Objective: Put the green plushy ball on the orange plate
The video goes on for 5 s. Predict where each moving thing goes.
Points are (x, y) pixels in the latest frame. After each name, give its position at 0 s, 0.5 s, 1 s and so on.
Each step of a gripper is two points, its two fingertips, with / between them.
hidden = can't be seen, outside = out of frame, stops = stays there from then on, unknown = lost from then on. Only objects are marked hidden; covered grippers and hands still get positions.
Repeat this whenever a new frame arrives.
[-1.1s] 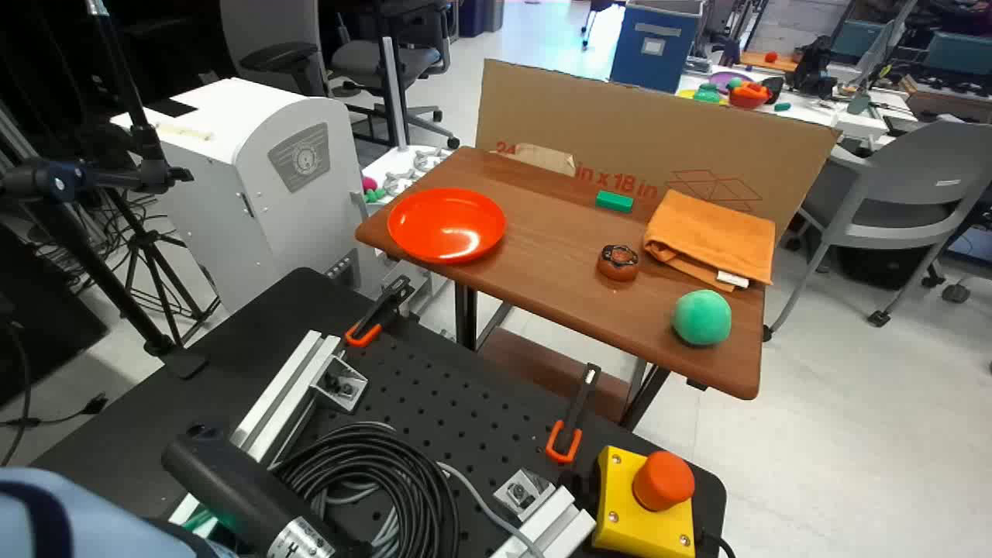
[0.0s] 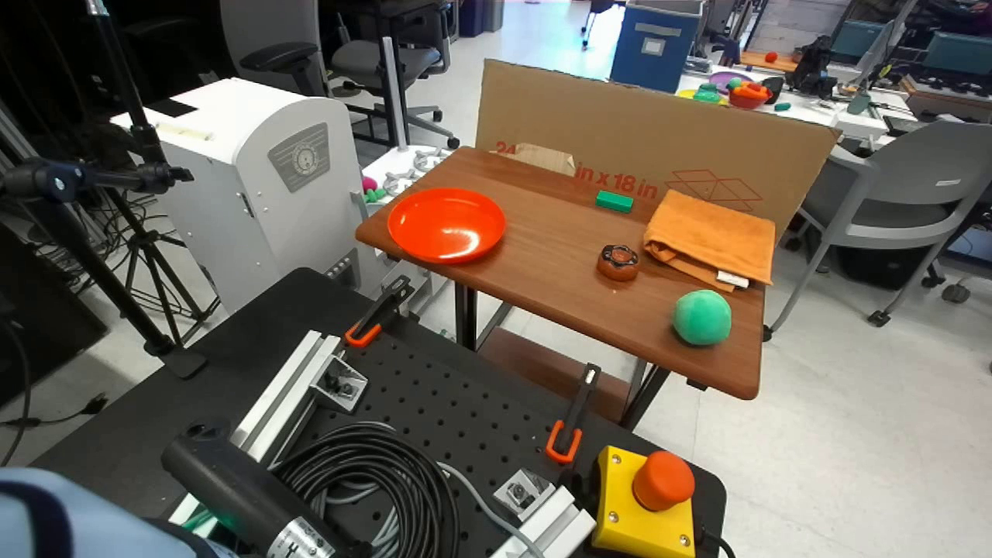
green plush ball: (702, 318) (702, 318) (702, 318) (702, 318) (702, 318) (694, 313) (654, 287) (613, 261) (531, 226) (459, 189) (461, 196)
gripper: (600, 11)/outside (678, 33)/(560, 29) (803, 125)/(683, 116) (795, 229)/(696, 214) (783, 292)/(696, 279) (763, 318)/(681, 306) (735, 337)/(681, 329) (682, 296)/(662, 296) (535, 237)/(517, 239) (456, 196)/(440, 199) (472, 206)/(457, 209)

